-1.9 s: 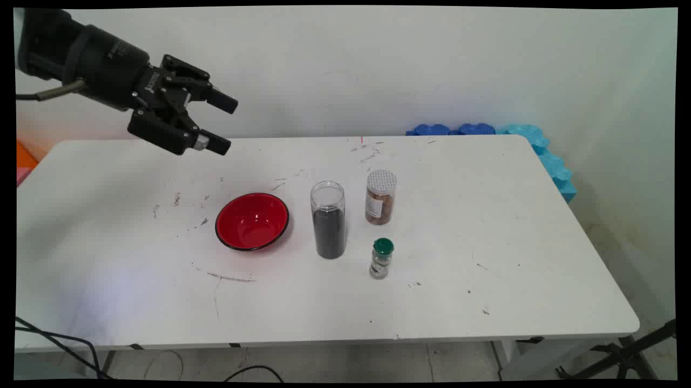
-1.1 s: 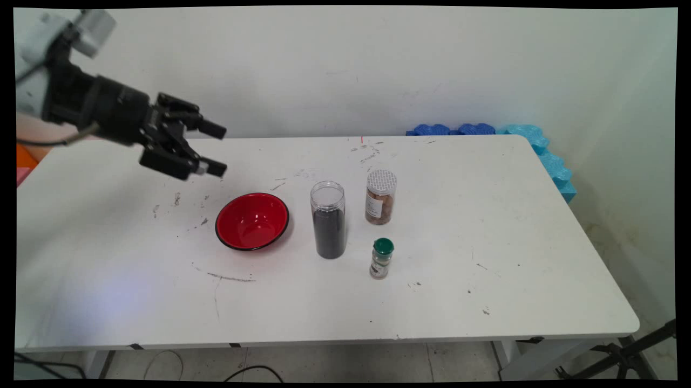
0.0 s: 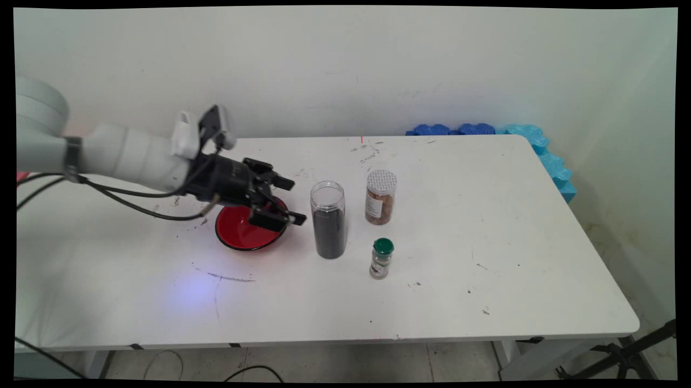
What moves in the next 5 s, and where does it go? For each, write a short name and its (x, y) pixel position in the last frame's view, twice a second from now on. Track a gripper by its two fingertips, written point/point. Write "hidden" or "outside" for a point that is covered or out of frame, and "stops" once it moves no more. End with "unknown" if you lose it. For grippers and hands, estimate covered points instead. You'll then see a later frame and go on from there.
tall clear jar of black grains: (328, 220) (328, 220) (329, 219) (324, 217) (308, 212) (277, 205) (249, 199) (229, 200) (214, 213) (212, 229) (221, 235)
black two-finger gripper: (304, 220)/(293, 185) (326, 227)/(314, 194) (339, 226)/(328, 200) (333, 224)/(324, 199) (316, 217)/(310, 194) (285, 210)/(280, 187) (257, 203)/(254, 180) (237, 203)/(235, 182) (224, 213)/(225, 200) (224, 223)/(225, 218) (233, 226)/(225, 228)

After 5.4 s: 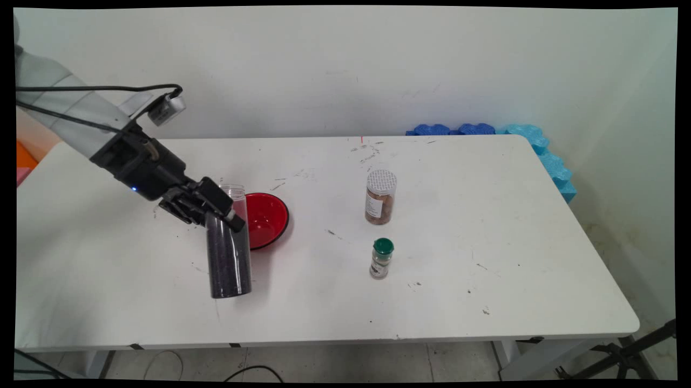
tall clear jar of black grains: (228, 240) (234, 240) (241, 240) (248, 238) (255, 228) (262, 215) (269, 204) (274, 196) (277, 192) (279, 188) (280, 185)
black two-finger gripper: (241, 228)/(225, 236) (246, 223)/(225, 239) (250, 217)/(225, 242) (256, 211)/(227, 241) (260, 203)/(233, 233) (265, 192)/(241, 224) (270, 182)/(250, 215) (274, 175)/(256, 209) (277, 171)/(259, 205) (278, 168)/(262, 202) (279, 165)/(264, 199)

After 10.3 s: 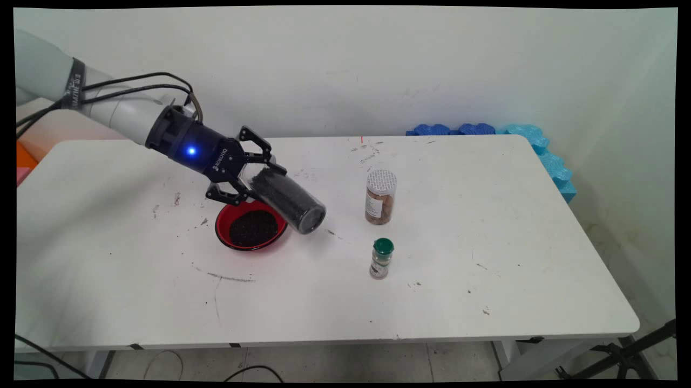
tall clear jar of black grains: (283, 198) (282, 196) (290, 183) (299, 181) (310, 175) (318, 174) (324, 181) (330, 191) (333, 199) (334, 205) (334, 210)
black two-finger gripper: (286, 172)/(266, 203) (286, 173)/(267, 196) (297, 168)/(281, 179) (308, 173)/(300, 172) (318, 176)/(314, 161) (325, 181)/(322, 158) (331, 190)/(328, 165) (337, 200)/(334, 175) (340, 209)/(337, 184) (341, 214)/(337, 189) (342, 220)/(337, 193)

